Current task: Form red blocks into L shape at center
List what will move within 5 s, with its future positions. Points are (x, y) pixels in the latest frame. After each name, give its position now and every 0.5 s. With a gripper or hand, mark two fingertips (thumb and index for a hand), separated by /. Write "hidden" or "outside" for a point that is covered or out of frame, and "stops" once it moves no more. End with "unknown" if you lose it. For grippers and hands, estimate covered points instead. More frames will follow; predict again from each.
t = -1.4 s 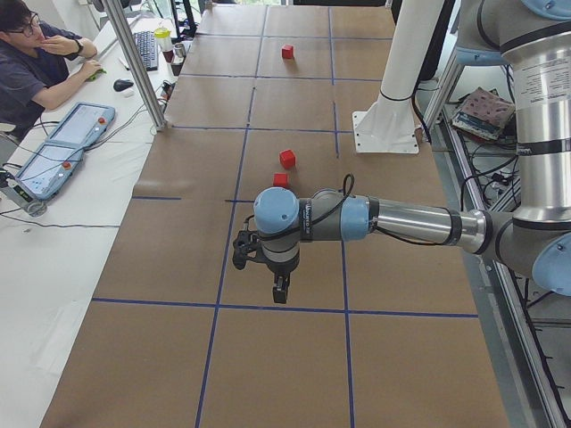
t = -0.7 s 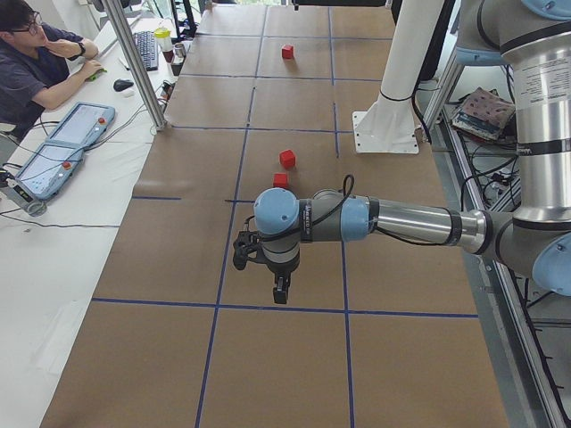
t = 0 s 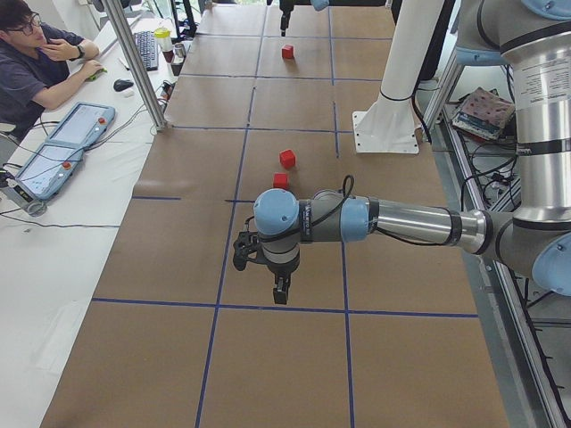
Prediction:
red cube: (287, 52) (287, 52) (287, 52) (287, 52) (287, 51) (286, 56) (283, 78) (280, 100) (284, 116) (287, 124) (288, 126)
robot's right gripper: (284, 37)/(287, 29) (283, 50)/(287, 43) (285, 53)/(288, 45) (287, 56)/(290, 48) (288, 57)/(289, 52) (286, 57)/(287, 53) (283, 78)/(283, 72) (280, 105)/(280, 98) (284, 125)/(285, 117) (287, 131)/(288, 123) (288, 131)/(289, 124)

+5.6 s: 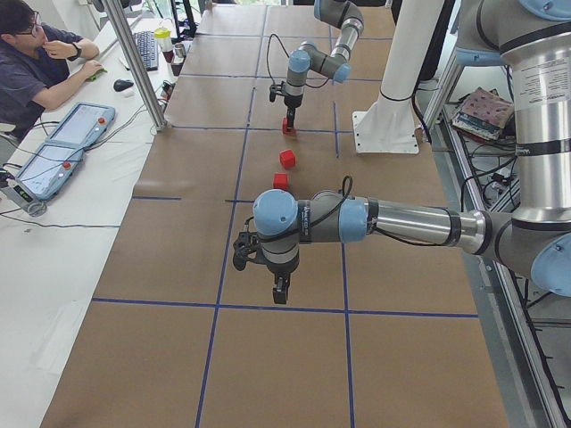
robot's left gripper: (283, 297)/(288, 266) (281, 293)/(287, 262) (261, 274)/(270, 245) (240, 251)/(254, 224) (244, 219)/(255, 194) (255, 180)/(261, 157) (277, 159)/(273, 142) (289, 156)/(279, 142) (290, 159)/(279, 147) (294, 163)/(283, 151) (294, 166)/(284, 155)
robot's right gripper: (287, 131)/(289, 119) (275, 116)/(276, 104) (259, 87)/(259, 76) (249, 49)/(245, 39) (263, 17)/(257, 8) (289, 2)/outside (296, 0)/outside stops

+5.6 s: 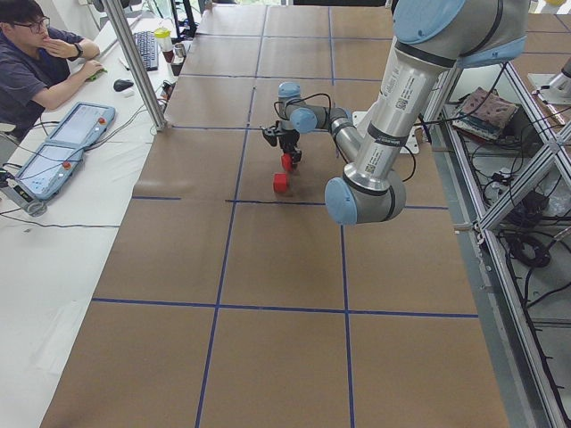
red cube: (288, 160) (281, 150) (271, 135) (265, 125) (267, 124) (269, 124) (272, 123) (273, 124) stops
hand on the left: (48, 37)/(40, 41) (49, 38)/(42, 41) (54, 35)/(43, 41) (57, 33)/(44, 40) stops
robot's left gripper: (293, 168)/(287, 160) (284, 157)/(279, 150) (273, 143)/(273, 134) (263, 130)/(264, 122) (265, 128)/(265, 120) (271, 129)/(271, 122) (273, 130)/(274, 122) stops

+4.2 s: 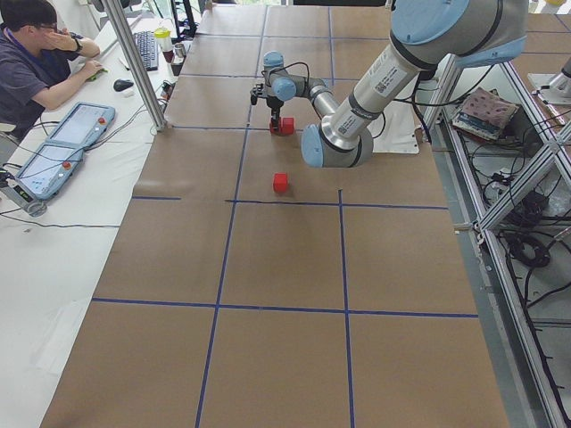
hand on the left: (59, 30)/(47, 33) (59, 30)/(47, 33) (59, 30)/(47, 33) (59, 30)/(47, 33) (62, 37)/(53, 41) (65, 45)/(59, 49) (71, 51)/(71, 55) (78, 58)/(83, 61) (75, 46)/(79, 47) (62, 19)/(62, 16) (55, 9)/(50, 6)
robot's left gripper: (276, 131)/(277, 124) (276, 132)/(277, 124) (276, 132)/(277, 124) (275, 132)/(277, 119) (268, 124)/(269, 110) (265, 144)/(267, 128) (268, 168)/(269, 151) (270, 179)/(272, 162) (273, 182)/(275, 166) (278, 185)/(280, 169) (278, 188)/(280, 172)

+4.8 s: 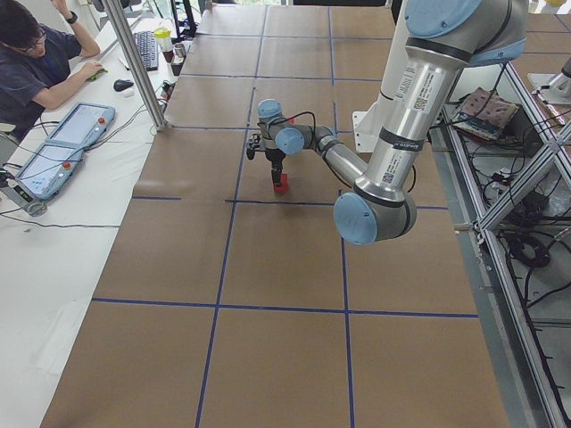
red cube: (280, 183) (280, 183) (280, 183) (280, 183) (280, 183) (270, 175) (261, 153) (259, 138) (261, 131) (269, 130) (272, 130)
hand on the left: (55, 4)/(53, 0) (55, 13)/(47, 12) (55, 22)/(42, 25) (56, 28)/(39, 34) (59, 28)/(42, 33) (59, 28)/(42, 33) (59, 28)/(42, 33) (59, 28)/(42, 33) (59, 28)/(43, 33) (61, 29)/(49, 34) (64, 34)/(56, 40)
robot's left gripper: (278, 186)/(280, 170) (278, 189)/(280, 173) (278, 190)/(279, 176) (276, 192)/(277, 178) (276, 191)/(277, 179) (266, 182)/(267, 172) (257, 163)/(253, 153) (264, 146)/(253, 140) (267, 137)/(255, 134) (278, 135)/(266, 133) (279, 134)/(267, 132)

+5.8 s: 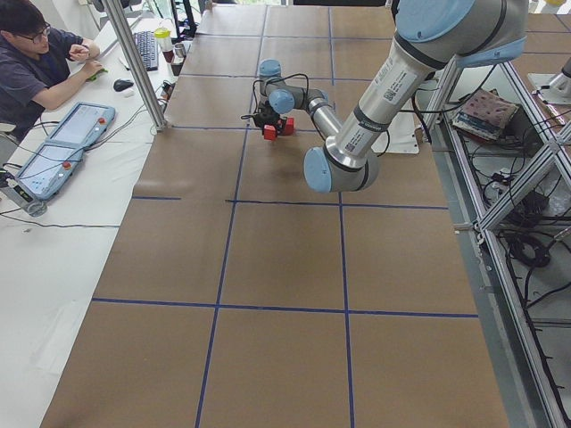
hand on the left: (73, 49)/(70, 56) (73, 49)/(69, 56) (72, 49)/(69, 56) (72, 48)/(69, 56) (72, 47)/(69, 54) (69, 45)/(66, 51) (69, 47)/(67, 51) (71, 53)/(72, 54) (73, 59)/(78, 57) (78, 58)/(84, 53) (81, 53)/(88, 47)

